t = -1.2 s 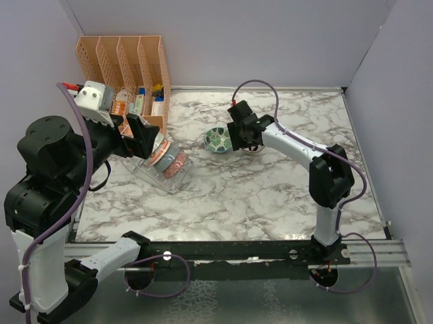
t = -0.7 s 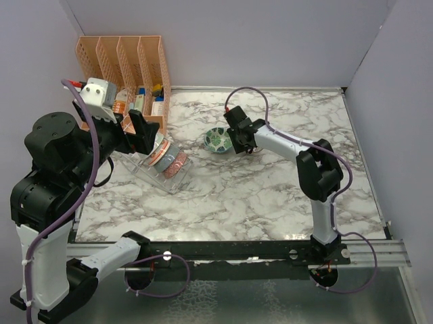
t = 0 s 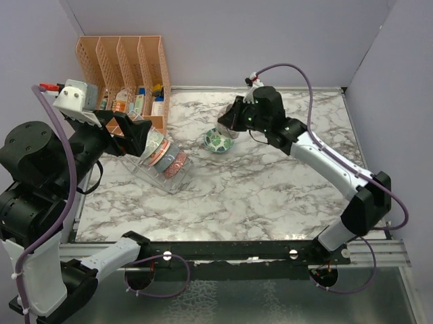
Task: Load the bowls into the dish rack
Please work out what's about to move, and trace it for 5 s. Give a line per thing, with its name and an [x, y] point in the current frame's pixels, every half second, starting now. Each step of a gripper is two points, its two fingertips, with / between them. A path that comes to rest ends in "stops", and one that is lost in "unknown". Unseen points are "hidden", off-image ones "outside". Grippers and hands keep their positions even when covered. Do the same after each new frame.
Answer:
brown patterned white bowl: [227, 122] [140, 114] [129, 123] [134, 129] [138, 133] [141, 136] [141, 137] [141, 137] [141, 137] [141, 137] hidden
robot's left gripper: [117, 110]/[151, 118] [117, 109]/[151, 119] [111, 111]/[145, 122] [111, 111]/[145, 122] [113, 113]/[147, 125] [115, 114]/[149, 126] [115, 114]/[149, 126] [115, 113]/[149, 125] [122, 115]/[155, 125] [131, 113]/[163, 118] [128, 113]/[161, 117]
robot's right gripper: [219, 121]/[219, 121] [142, 117]/[142, 117] [134, 122]/[134, 122] [136, 127]/[136, 127] [136, 131]/[136, 131] [138, 132]/[138, 136] [144, 134]/[145, 141] [154, 138]/[158, 145] [184, 128]/[199, 130] [204, 142]/[217, 138] [203, 146]/[212, 144]

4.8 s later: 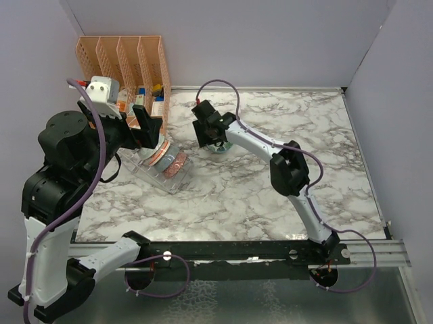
green leaf-patterned bowl: [220, 139] [220, 135] [219, 131] [155, 99] [121, 122] [124, 122] [128, 128] [131, 130] [132, 130] hidden hidden
robot's left gripper: [129, 112]/[162, 116] [126, 113]/[159, 117] [117, 112]/[151, 116] [100, 111]/[136, 117] [101, 120]/[136, 128] [101, 124]/[136, 133] [102, 125]/[137, 135] [104, 124]/[138, 134] [109, 124]/[142, 132] [118, 126]/[151, 125] [111, 137]/[141, 122]
robot's right gripper: [203, 144]/[214, 140] [209, 146]/[213, 145] [212, 133]/[212, 133] [165, 96]/[165, 96] [126, 117]/[126, 117] [129, 115]/[129, 115] [132, 123]/[132, 123] [136, 127]/[136, 130] [142, 127]/[144, 135] [155, 131]/[161, 141] [198, 140]/[219, 149]

